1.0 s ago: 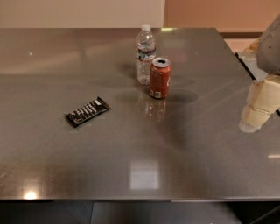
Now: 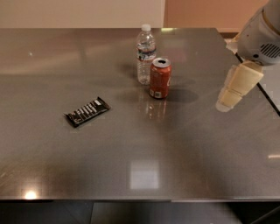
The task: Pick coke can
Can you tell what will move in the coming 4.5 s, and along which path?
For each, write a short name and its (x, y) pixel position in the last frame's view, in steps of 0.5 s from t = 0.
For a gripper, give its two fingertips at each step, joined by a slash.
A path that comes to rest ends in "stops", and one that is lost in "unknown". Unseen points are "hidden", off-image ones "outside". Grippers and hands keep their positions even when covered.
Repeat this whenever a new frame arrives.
red coke can: (160, 78) (160, 78) (160, 78) (160, 78) (160, 78) (160, 78) (161, 76) (165, 70) (171, 59) (173, 49)
robot gripper: (222, 108)/(228, 82) (198, 97)/(205, 76) (182, 93)/(189, 75) (171, 91)/(178, 75) (161, 91)/(168, 75) (154, 87)/(160, 73) (155, 80)/(159, 69) (160, 70)/(163, 62) (168, 58)/(171, 50) (170, 47)/(173, 40)

